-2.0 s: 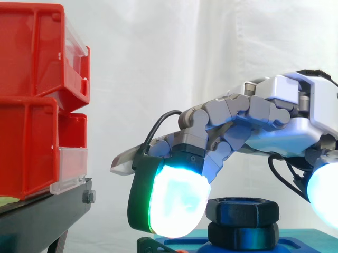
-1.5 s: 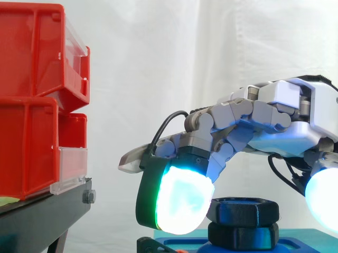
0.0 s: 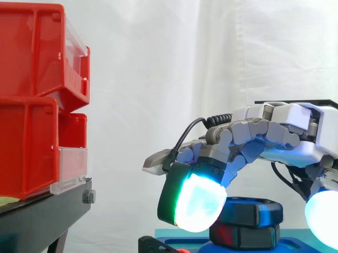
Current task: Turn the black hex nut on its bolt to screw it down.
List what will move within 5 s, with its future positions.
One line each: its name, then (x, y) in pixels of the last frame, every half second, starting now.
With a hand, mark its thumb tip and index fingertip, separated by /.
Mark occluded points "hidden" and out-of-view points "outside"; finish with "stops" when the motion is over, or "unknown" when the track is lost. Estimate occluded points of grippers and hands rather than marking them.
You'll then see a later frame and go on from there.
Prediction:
robot hand with glowing fingertips: (322, 232)/(198, 223) (322, 209)/(196, 212) (320, 211)/(196, 204) (320, 203)/(210, 202) (310, 202)/(204, 184) (299, 204)/(193, 161) (282, 201)/(176, 151) (254, 182)/(145, 179) (260, 160)/(149, 168) (267, 183)/(159, 188) (263, 186)/(162, 233)

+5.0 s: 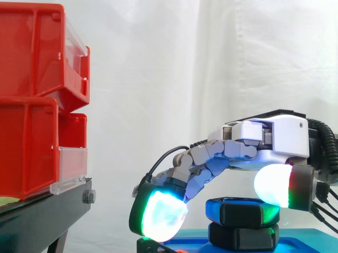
robot hand with glowing fingertips: (263, 186)/(162, 233) (272, 187)/(163, 217) (278, 195)/(169, 196) (283, 209)/(173, 203) (285, 221)/(177, 215) (283, 227)/(183, 219) (284, 229)/(186, 222) (285, 235)/(188, 229) (289, 226)/(190, 224) (302, 195)/(198, 198) (315, 163)/(205, 172)

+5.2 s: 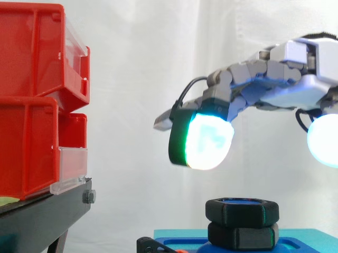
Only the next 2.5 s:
robot hand with glowing fingertips: (320, 151)/(209, 162) (332, 110)/(244, 122) (337, 99)/(273, 122) (328, 92)/(258, 136) (318, 71)/(246, 133) (313, 65)/(248, 131)

